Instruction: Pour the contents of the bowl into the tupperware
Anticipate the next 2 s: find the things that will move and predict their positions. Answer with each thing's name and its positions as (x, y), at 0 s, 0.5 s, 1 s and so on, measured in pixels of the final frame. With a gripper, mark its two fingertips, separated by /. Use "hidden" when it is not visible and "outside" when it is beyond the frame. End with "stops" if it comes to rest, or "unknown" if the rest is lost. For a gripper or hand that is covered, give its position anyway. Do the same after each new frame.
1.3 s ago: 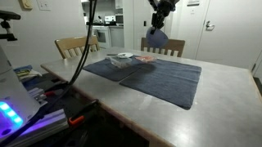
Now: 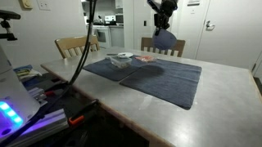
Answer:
purple bowl: (165, 39) (161, 44) (158, 57) (150, 60) (141, 61)
gripper: (157, 36)/(157, 37) (152, 37)/(152, 38) (148, 51)/(148, 52) (148, 52)/(150, 54) (144, 44)/(153, 51)

